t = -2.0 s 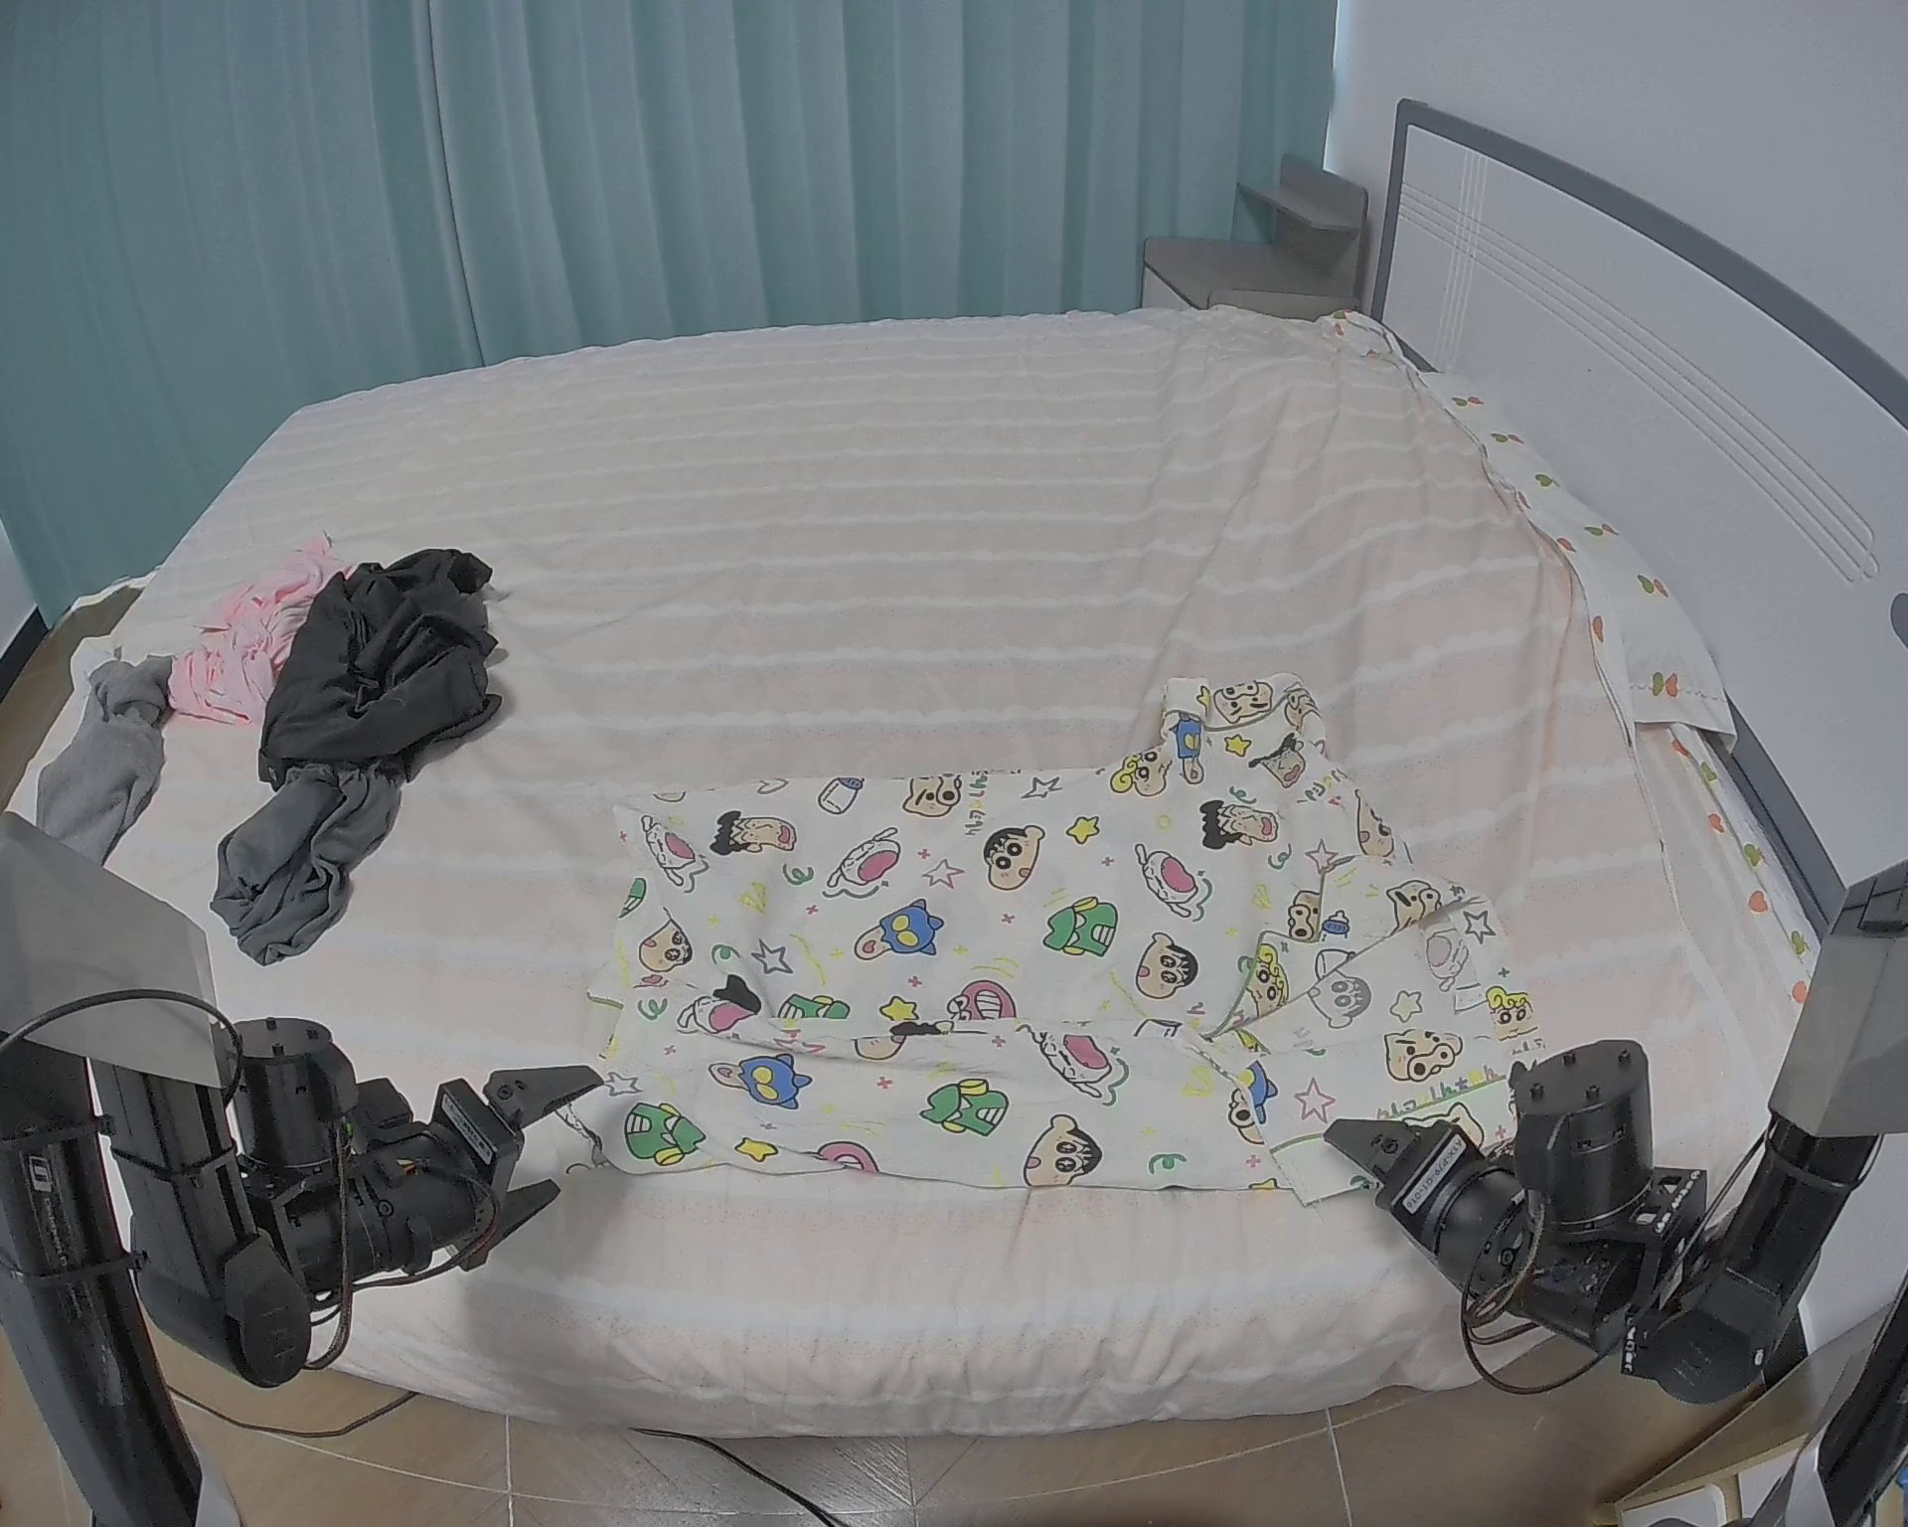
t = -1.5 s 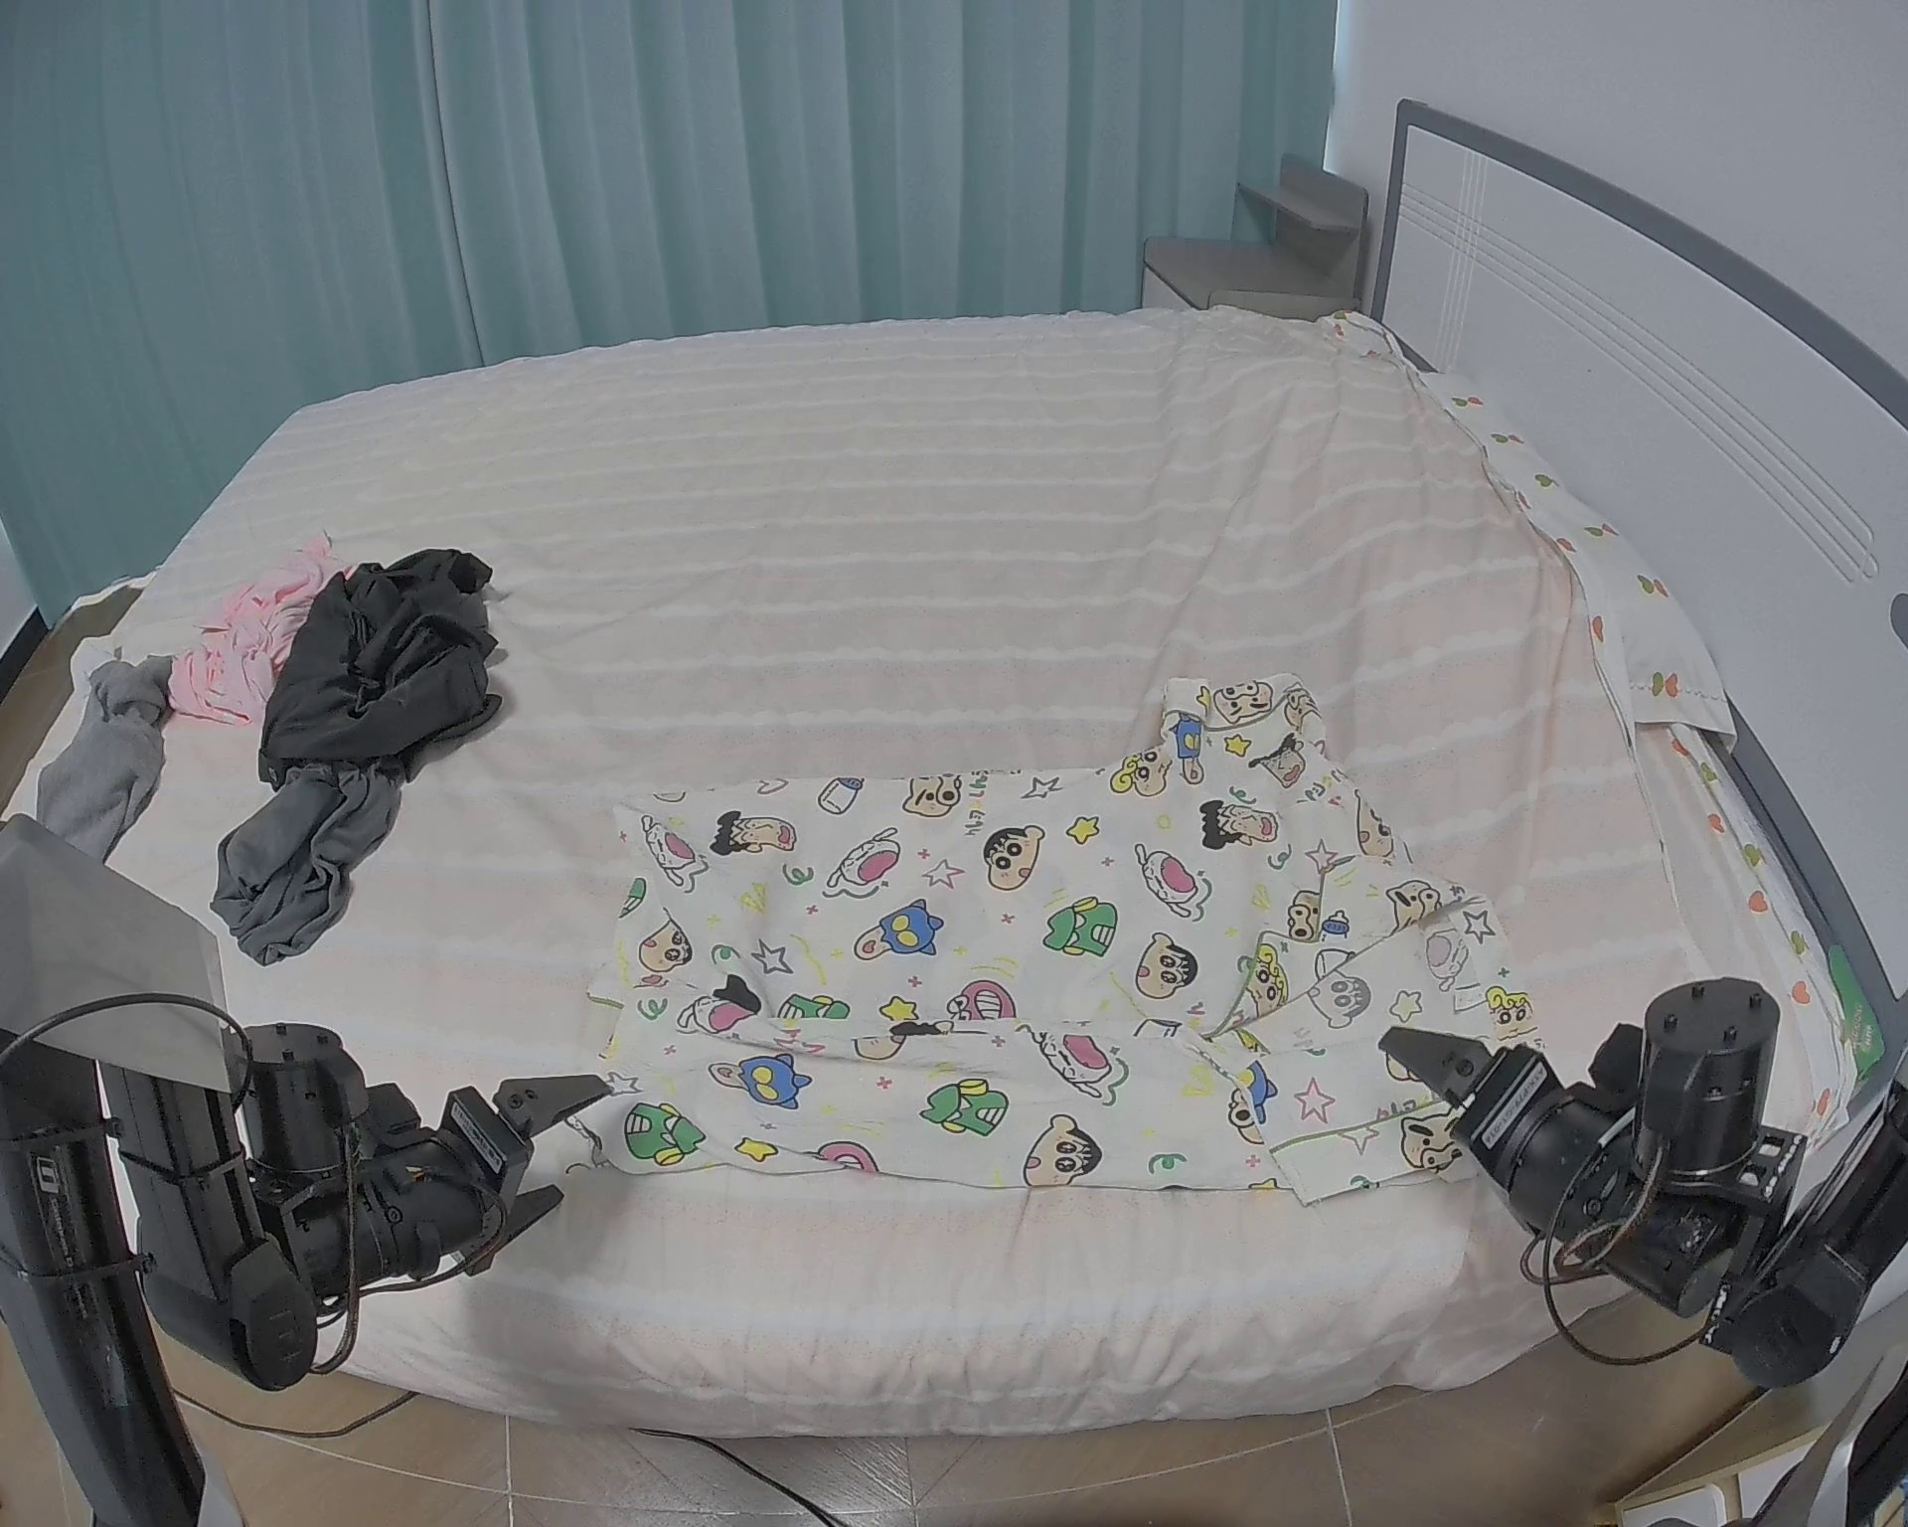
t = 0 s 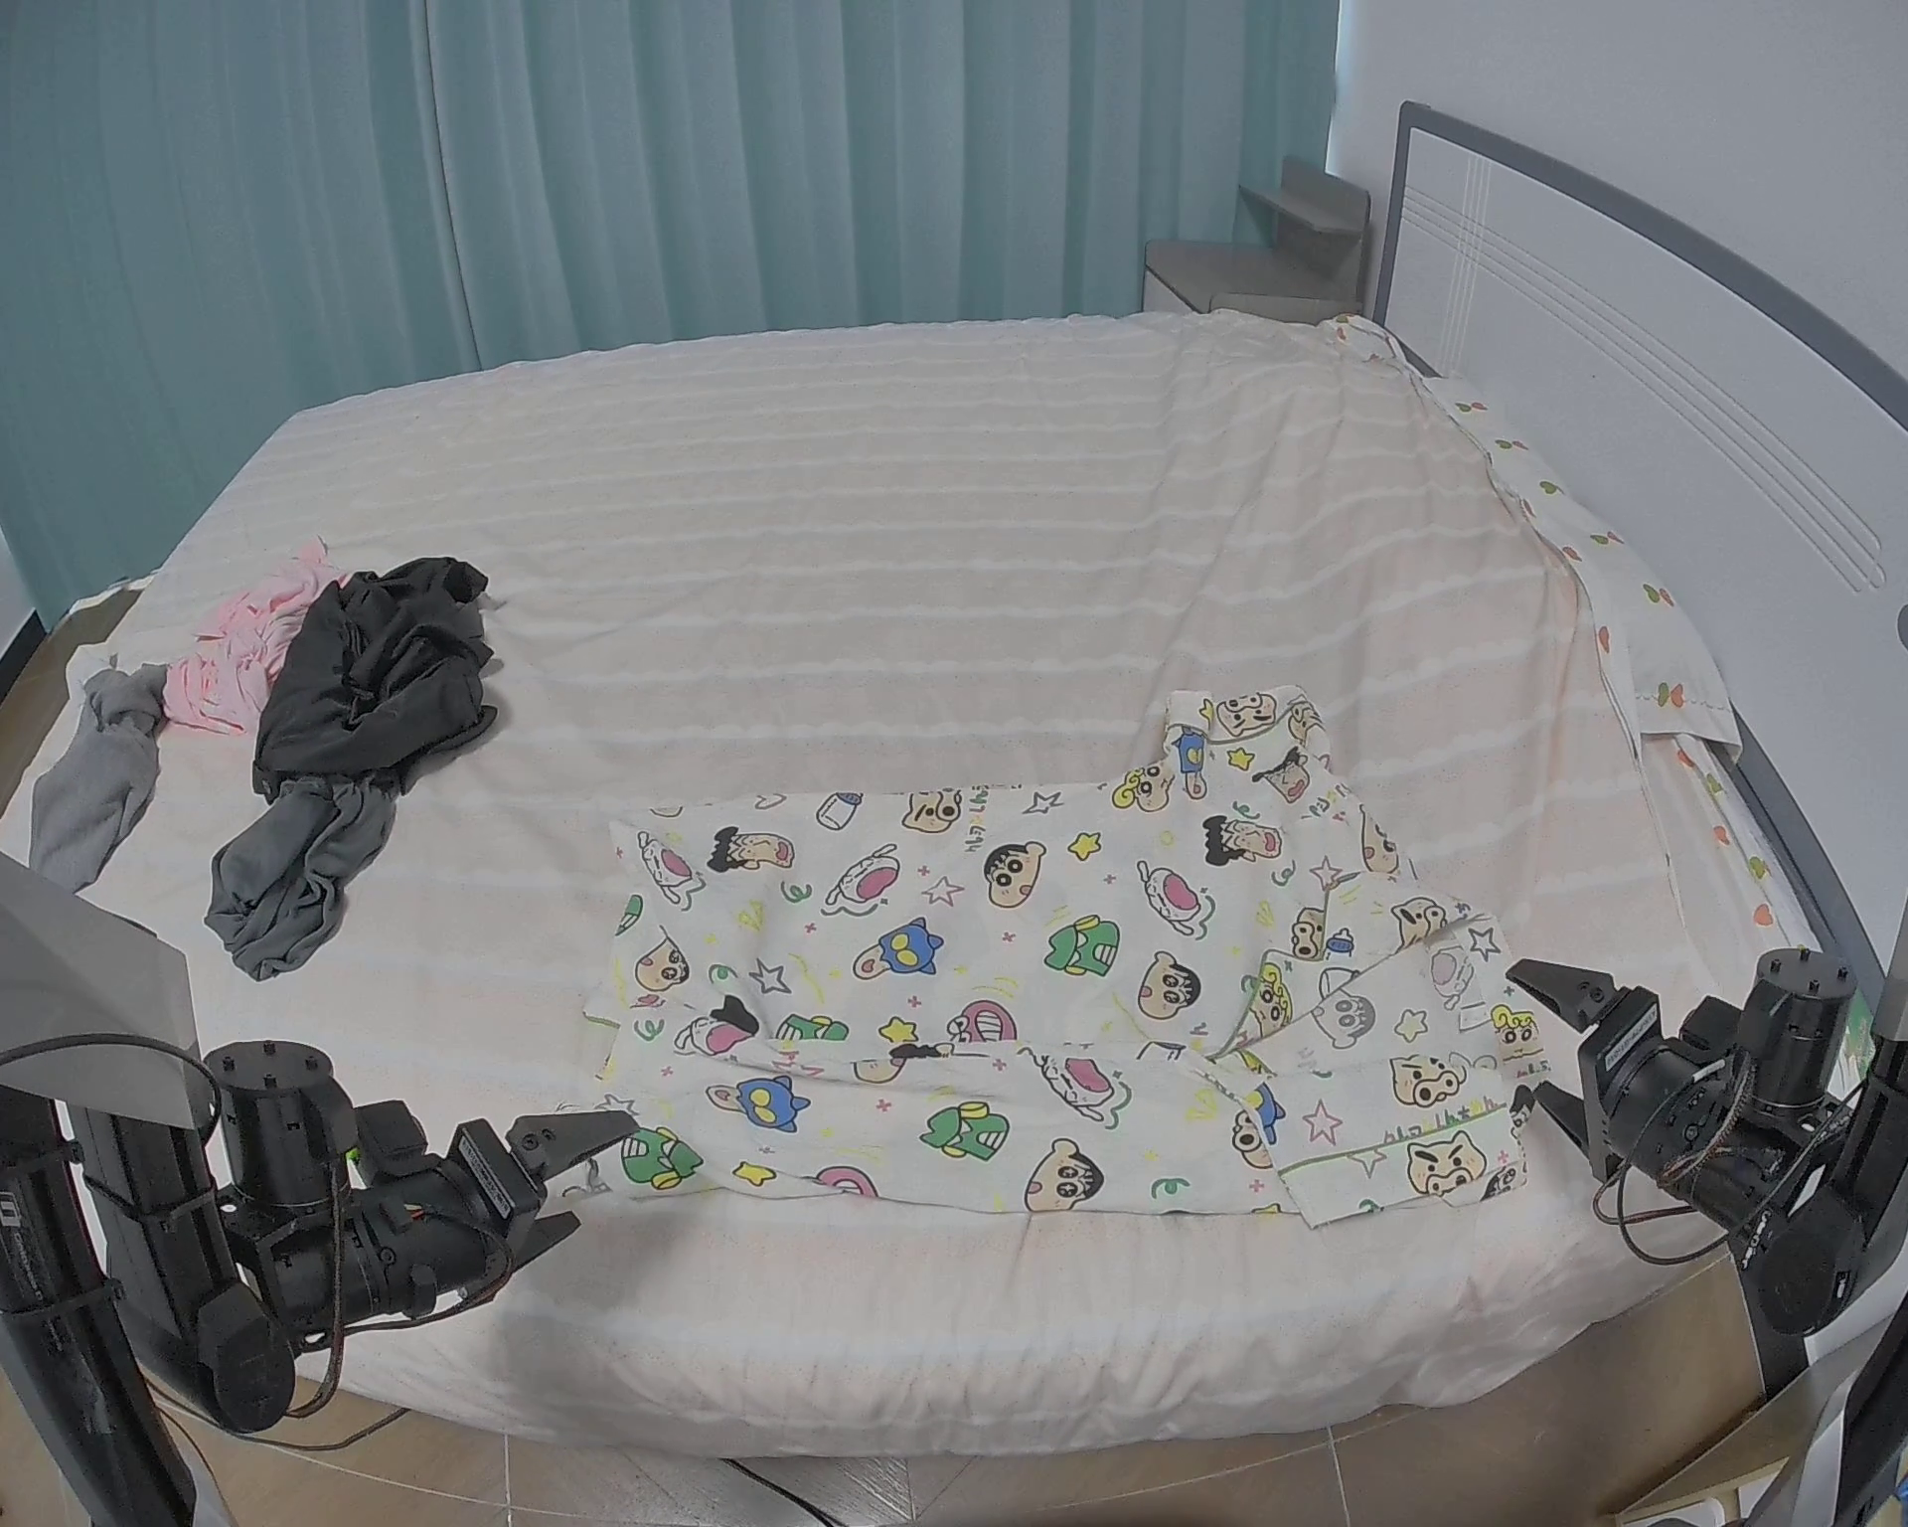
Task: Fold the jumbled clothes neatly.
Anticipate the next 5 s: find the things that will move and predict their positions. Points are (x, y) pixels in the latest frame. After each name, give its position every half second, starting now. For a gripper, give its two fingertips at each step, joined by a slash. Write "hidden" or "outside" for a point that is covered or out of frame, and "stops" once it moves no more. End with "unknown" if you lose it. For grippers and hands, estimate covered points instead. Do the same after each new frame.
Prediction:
white cartoon-print pajama top: (1061, 990) (1076, 1098) (1076, 1118) (1044, 1124) (1012, 1130) (993, 1133) stops
robot's left gripper: (570, 1212)/(622, 1119) (570, 1214)/(623, 1122) (579, 1225)/(633, 1134) (549, 1188)/(604, 1099) (386, 1055)/(469, 1014) (462, 901)/(558, 857) (539, 962)/(637, 928) (512, 935)/(609, 894) (504, 942)/(599, 900) (521, 959)/(604, 923) (556, 939)/(561, 937)
robot's right gripper: (1518, 959)/(1541, 1074) (1521, 953)/(1544, 1068) (1521, 949)/(1543, 1064) (1519, 950)/(1541, 1065) (1518, 946)/(1539, 1062) (1506, 953)/(1527, 1067) (1473, 987)/(1500, 1097) (1464, 1001)/(1493, 1111) (1463, 1004)/(1492, 1113) (1457, 1008)/(1488, 1117) (1402, 907)/(1464, 985)

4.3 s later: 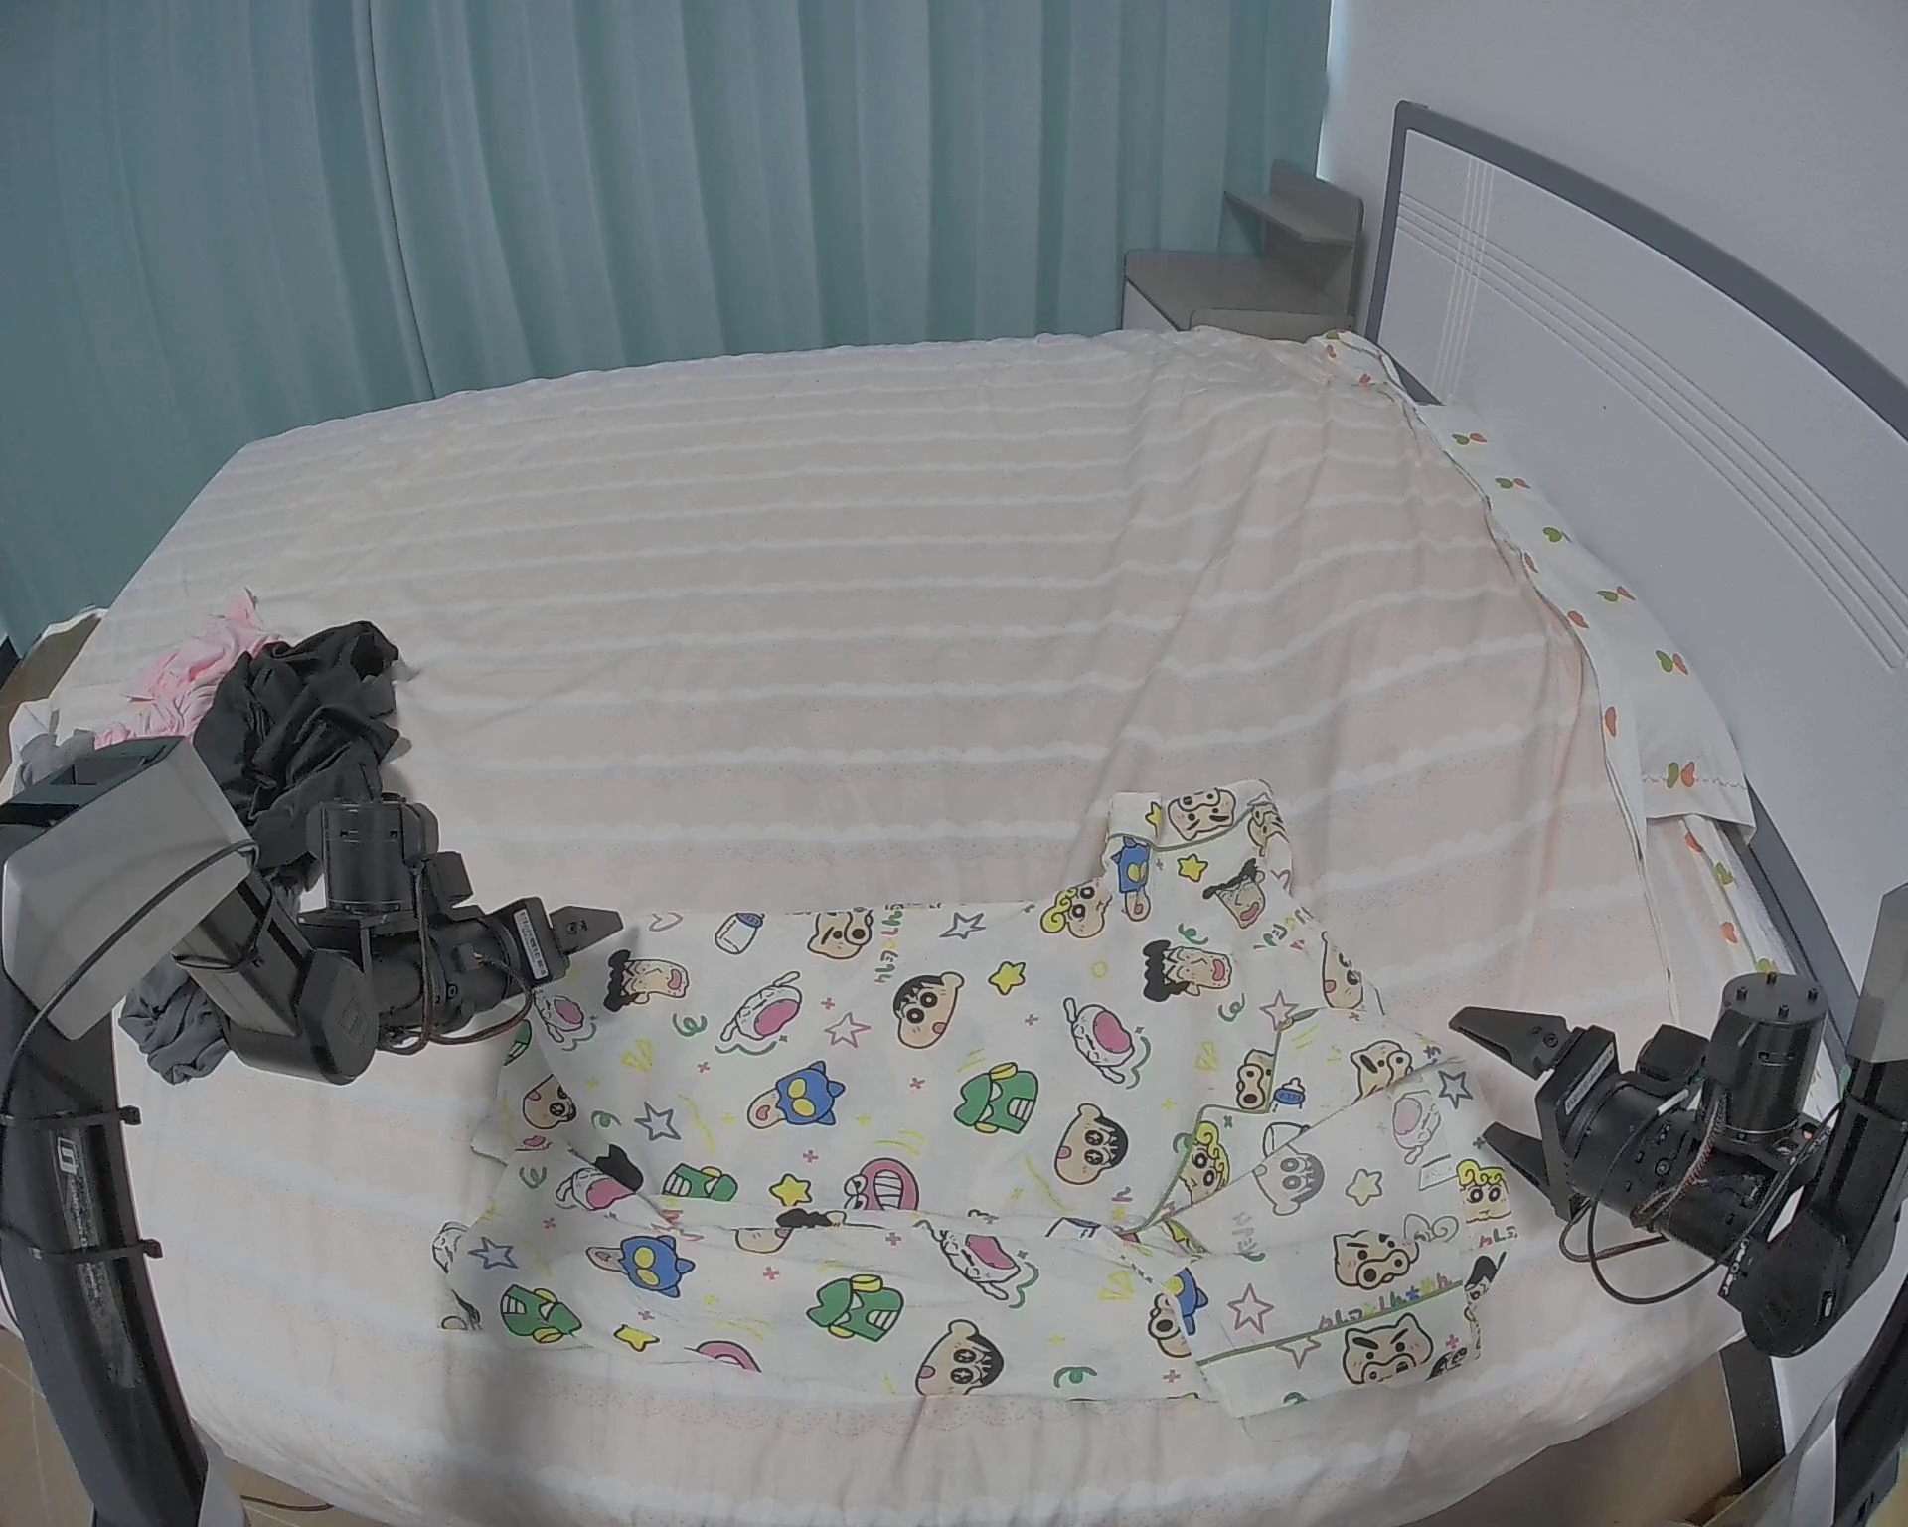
white cartoon-print pajama top: (993, 1133) (991, 1130) (989, 1127) (987, 1124) (987, 1116) (987, 1107) (987, 1098) (987, 1087) (986, 1099) (984, 1122) (984, 1154)
robot's left gripper: (511, 957)/(606, 916) (560, 944)/(564, 942) (543, 921)/(547, 918) (510, 859)/(514, 857) (519, 856)/(524, 853) (530, 860)/(534, 857) (510, 837)/(515, 834) (508, 831)/(513, 828) (501, 844)/(506, 842) (486, 873)/(491, 871) (490, 933)/(495, 931)
robot's right gripper: (1461, 1007)/(1491, 1116) (1439, 953)/(1486, 1043) (1347, 850)/(1427, 917) (1239, 828)/(1333, 878) (1198, 816)/(1278, 851) (1247, 831)/(1252, 833) (1272, 762)/(1276, 765) (1290, 749)/(1294, 752) (1308, 785)/(1312, 788) (1342, 871)/(1345, 874) (1361, 977)/(1364, 979)

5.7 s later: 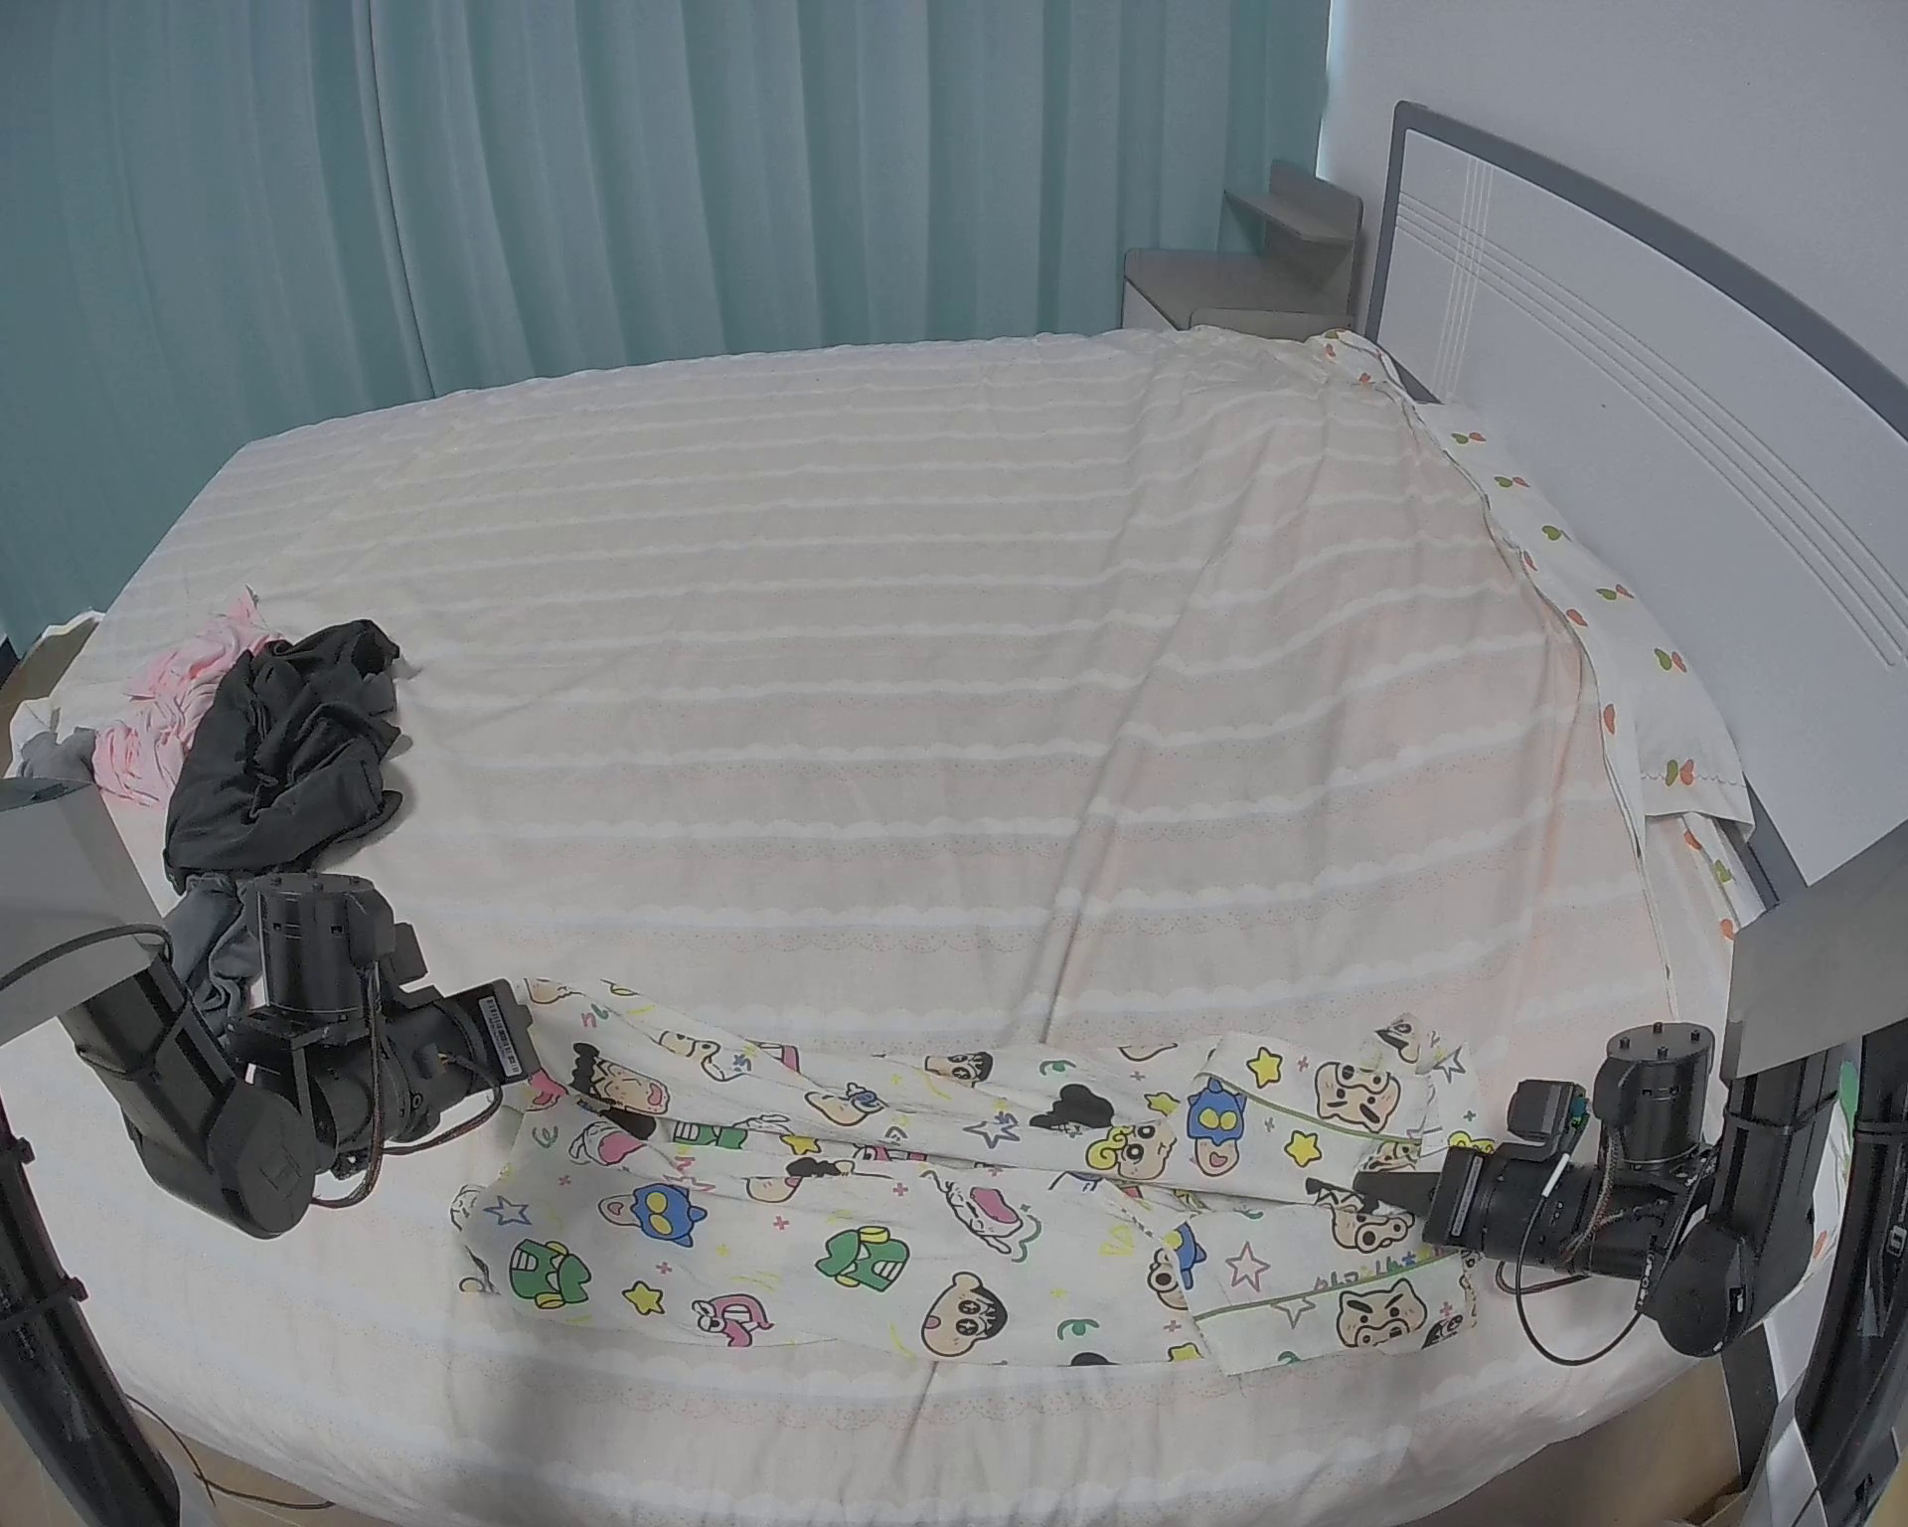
robot's left gripper: (513, 1010)/(518, 1008) (499, 1038)/(543, 1024) (445, 1056)/(555, 1010) (468, 1131)/(508, 1018) (507, 1231)/(528, 1127) (520, 1252)/(546, 1153) (524, 1260)/(549, 1159) (507, 1227)/(523, 1118) (482, 1197)/(492, 1087) stops
robot's right gripper: (1359, 1166)/(1362, 1167) (1350, 1177)/(1366, 1181) (1367, 1113)/(1436, 1141) (1413, 1052)/(1474, 1081) (1248, 1107)/(1327, 1122) (1257, 1005)/(1333, 1033) (1258, 976)/(1334, 1002) (1186, 934)/(1271, 966) (1034, 983)/(1150, 1010) (998, 1064)/(1123, 1071) (986, 1144)/(1119, 1138)

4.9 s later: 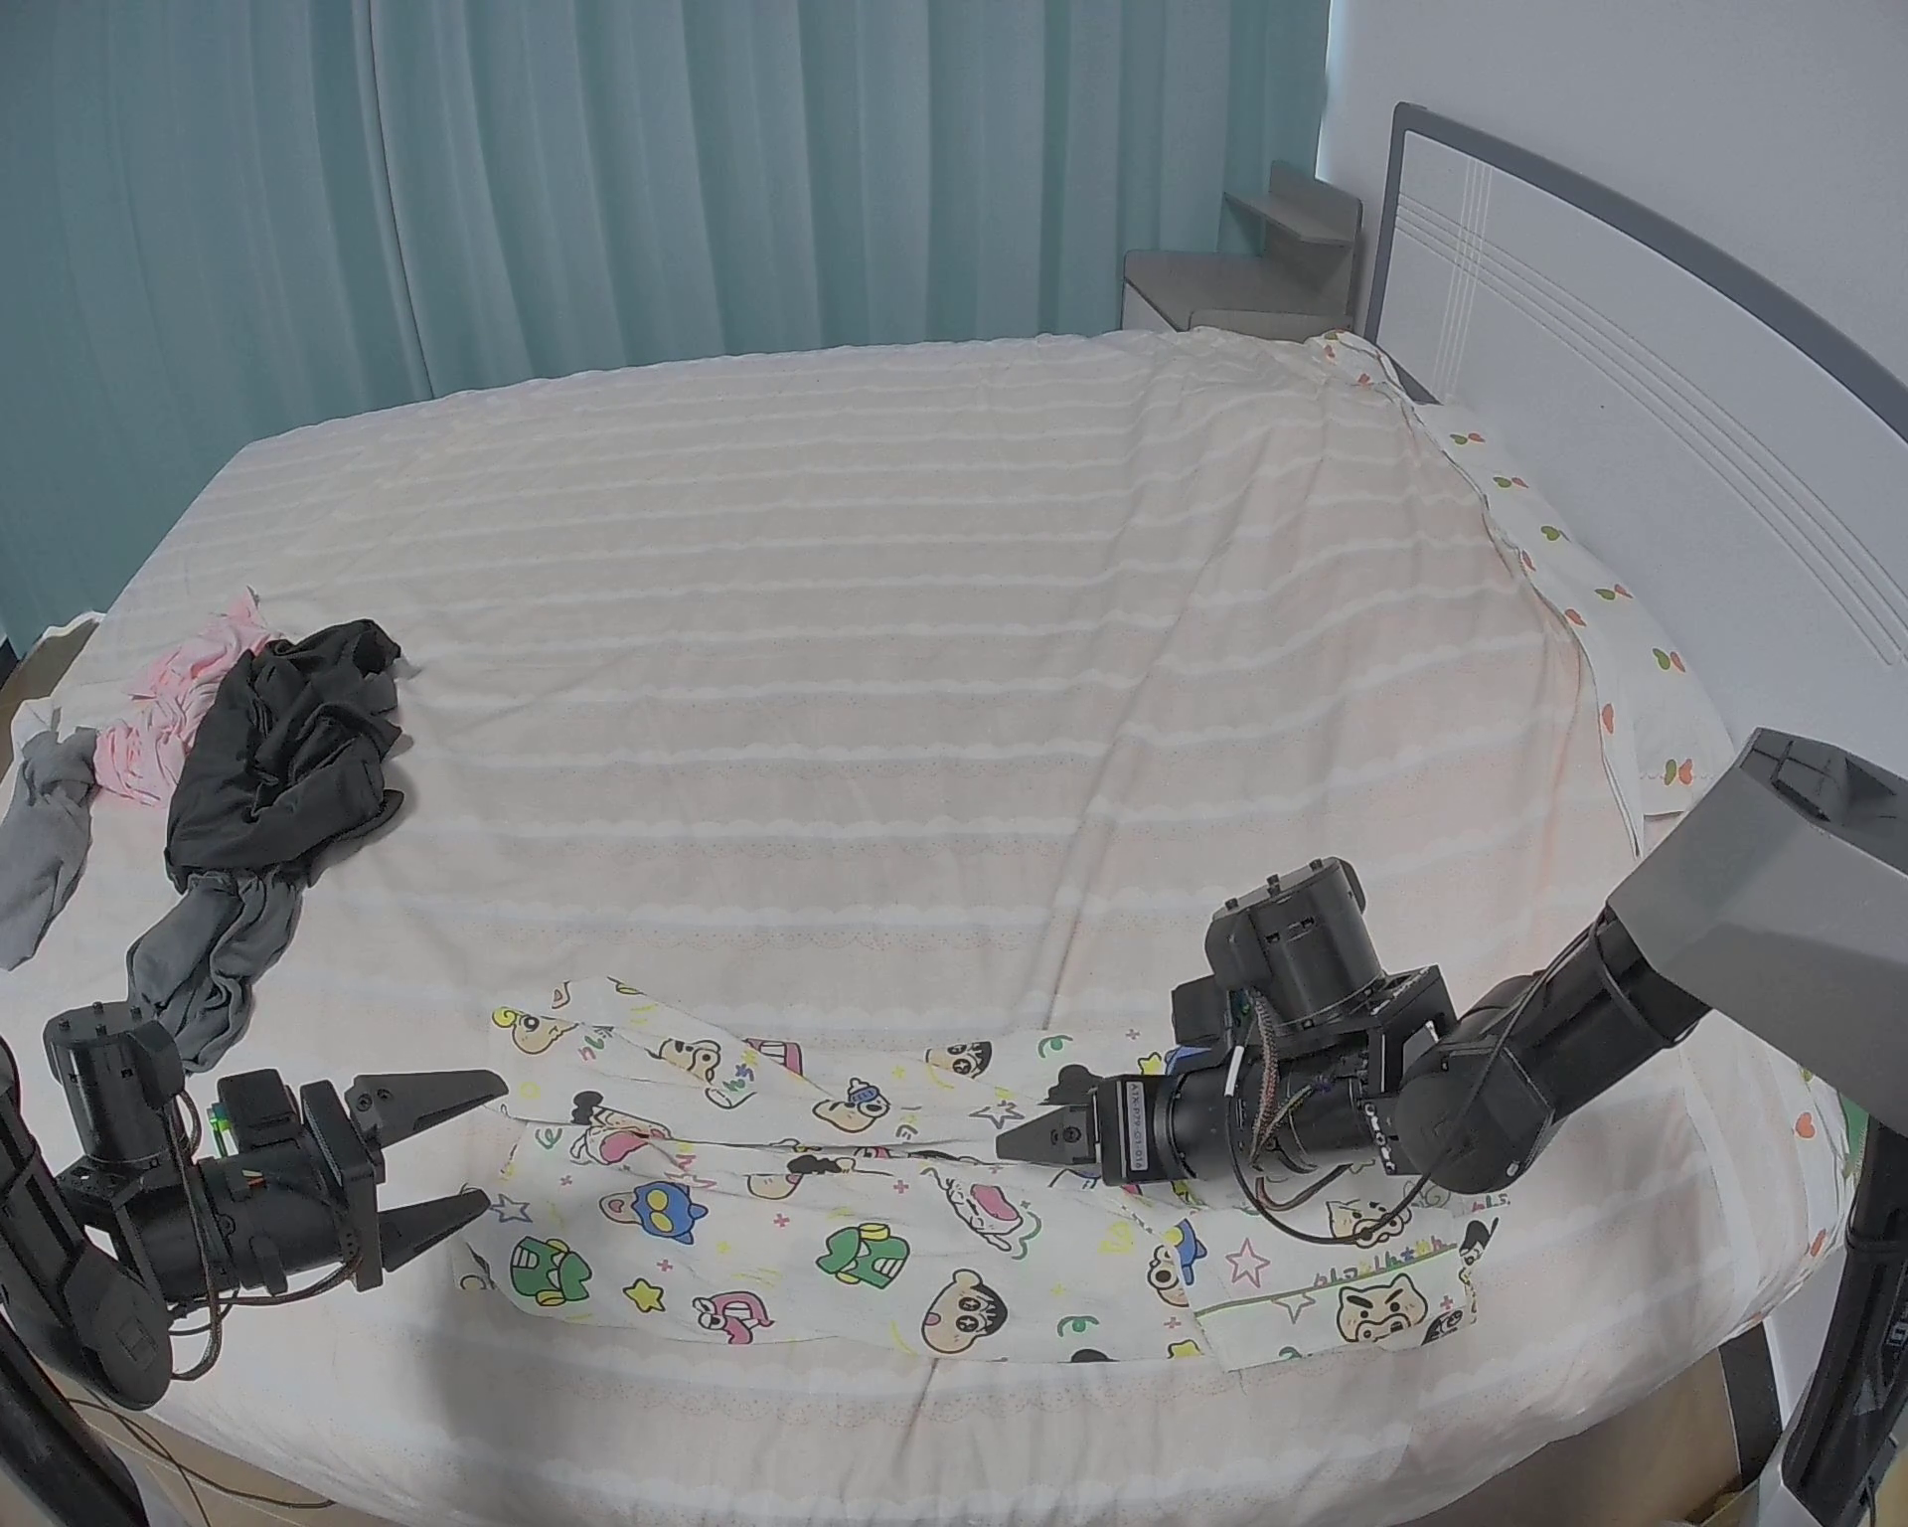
white cartoon-print pajama top: (987, 1178) (987, 1178) (987, 1178) (987, 1178) (987, 1176) (987, 1175) (987, 1175) (987, 1175) (1005, 1163) (1066, 1139) (1151, 1124)
robot's left gripper: (476, 1192)/(486, 1083) (475, 1194)/(485, 1084) (477, 1197)/(487, 1087) (477, 1197)/(487, 1087) (477, 1198)/(487, 1088) (478, 1201)/(488, 1090) (477, 1200)/(488, 1090) (433, 1139)/(475, 1043) (472, 1180)/(530, 1098) (468, 1173)/(524, 1092) (487, 1187)/(555, 1113)
robot's right gripper: (996, 1130)/(1127, 1127) (957, 1062)/(1093, 1063) (972, 1099)/(1104, 1099) (976, 1137)/(1111, 1130) (1050, 1049)/(1180, 1069) (1282, 955)/(1363, 1012) (1323, 994)/(1397, 1055) (1471, 937)/(1511, 1038) (1513, 984)/(1539, 1094) (1508, 994)/(1534, 1103) (1500, 1005)/(1527, 1113)

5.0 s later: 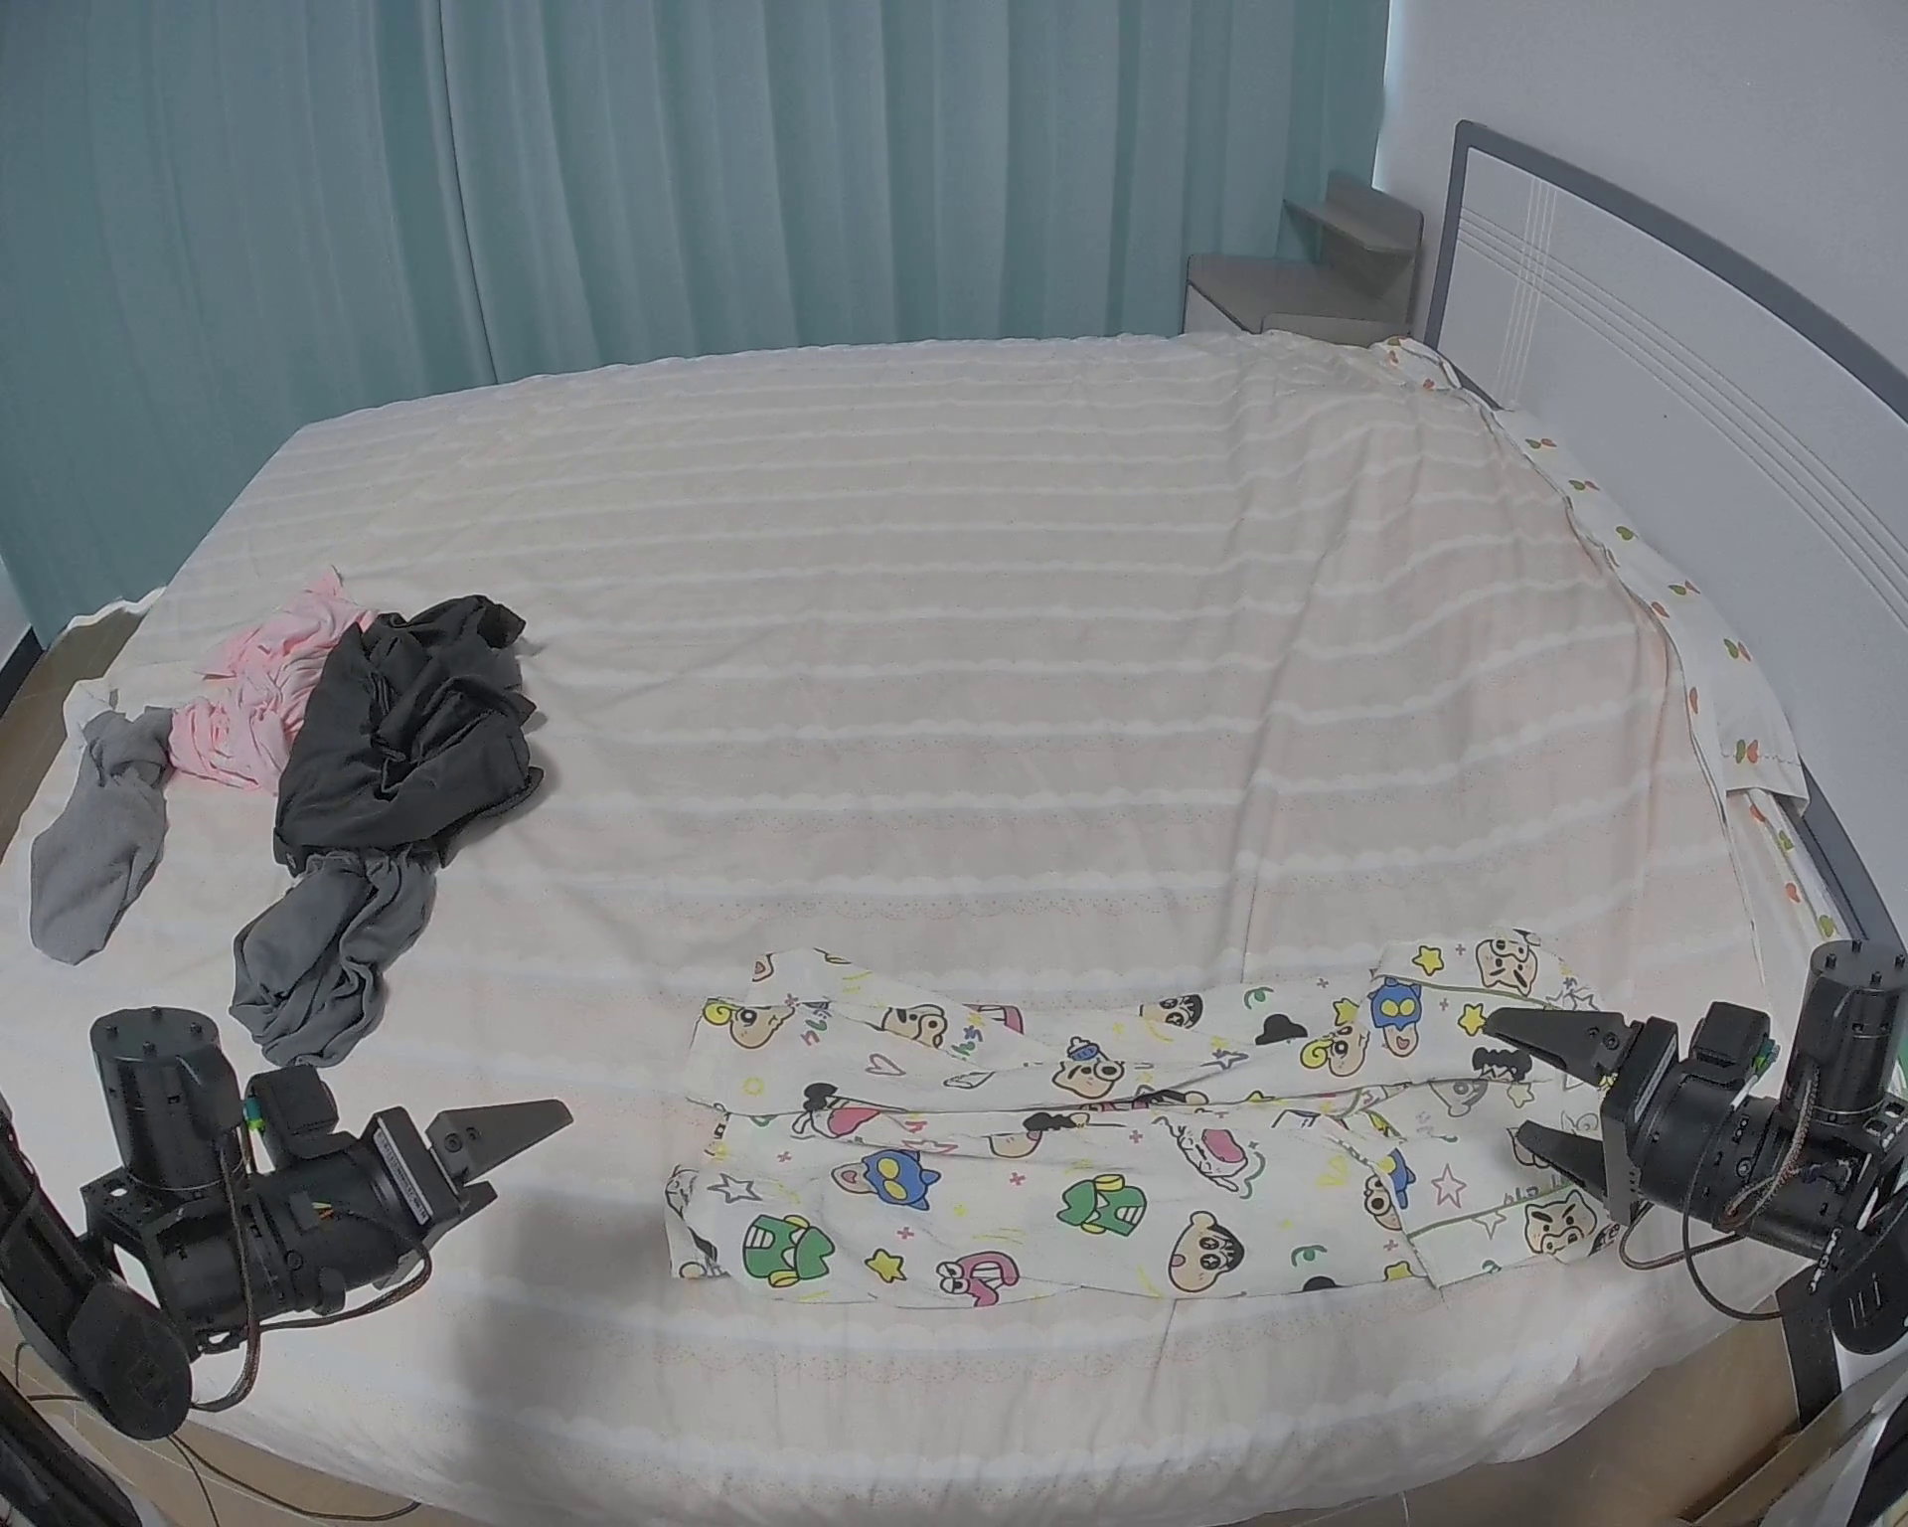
robot's left gripper: (487, 1187)/(555, 1113) (581, 1027)/(680, 957) (683, 1031)/(802, 1013) (743, 1048)/(767, 1045) (721, 1104)/(728, 1104) (697, 1096)/(714, 1095) (637, 1045)/(753, 1021) (679, 1021)/(788, 972) (747, 1020)/(753, 1017) (723, 994)/(729, 991) (646, 1048)/(757, 994)
robot's right gripper: (1500, 1005)/(1527, 1113) (1491, 1014)/(1520, 1119) (1486, 1020)/(1516, 1124) (1485, 1021)/(1515, 1125) (1483, 1018)/(1512, 1122) (1479, 1027)/(1509, 1129) stops

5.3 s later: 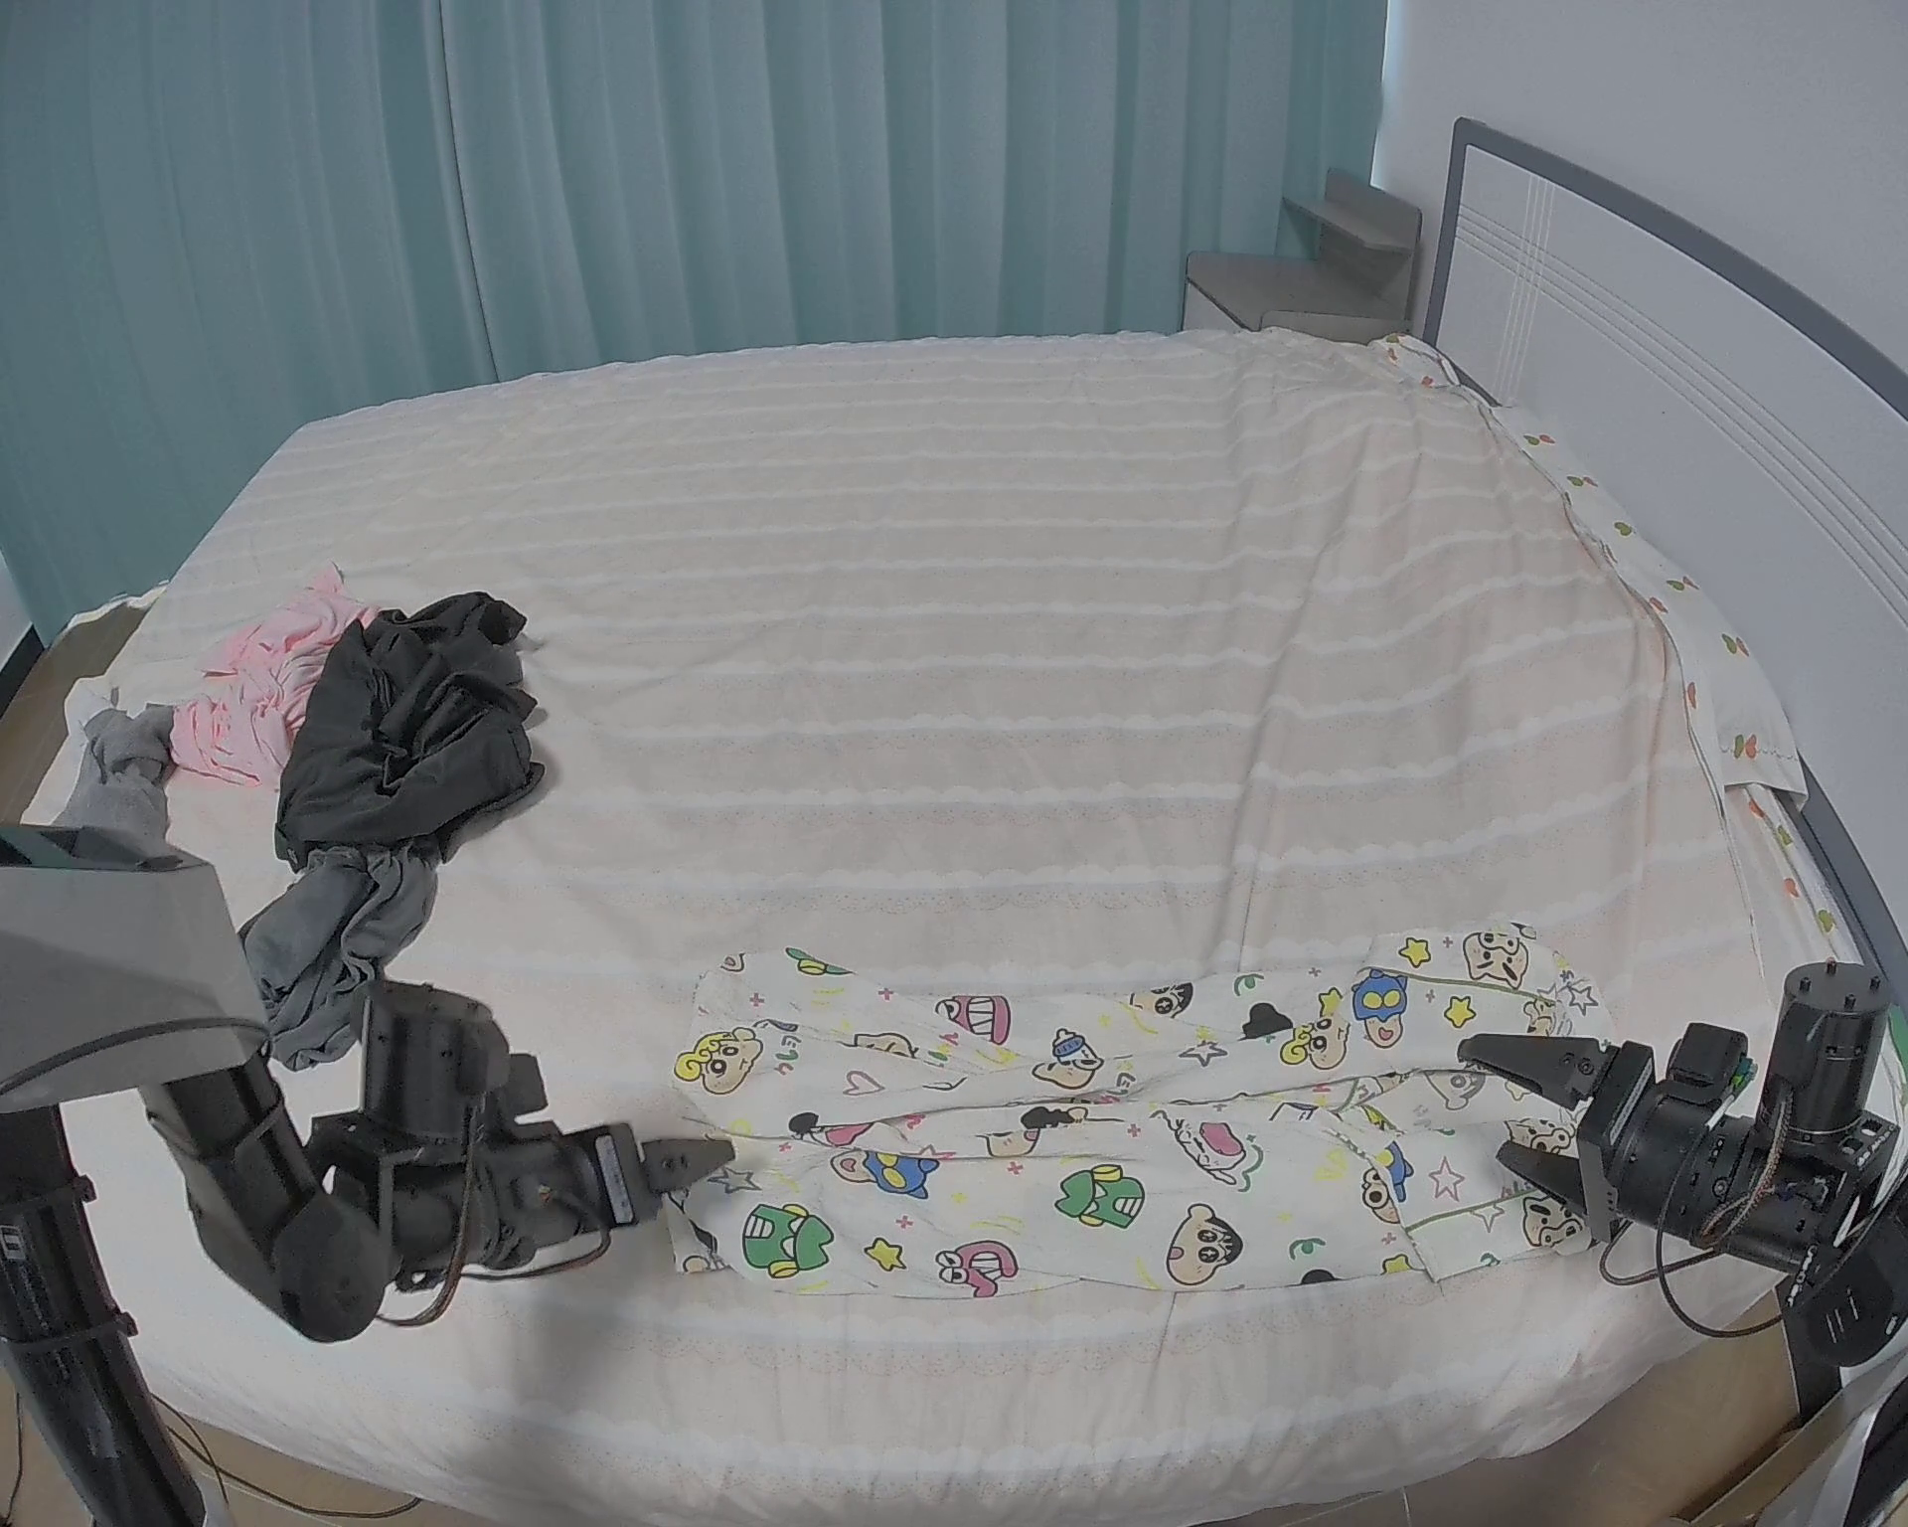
robot's left gripper: (603, 1169)/(720, 1143) (590, 1215)/(721, 1246) (673, 1212)/(804, 1243) (698, 1205)/(704, 1207) (669, 1221)/(675, 1223) (589, 1188)/(721, 1208) (627, 1132)/(756, 1140) (677, 1086)/(807, 1085) (715, 1094)/(843, 1084) (780, 1121)/(790, 1120) (737, 1105)/(744, 1104)

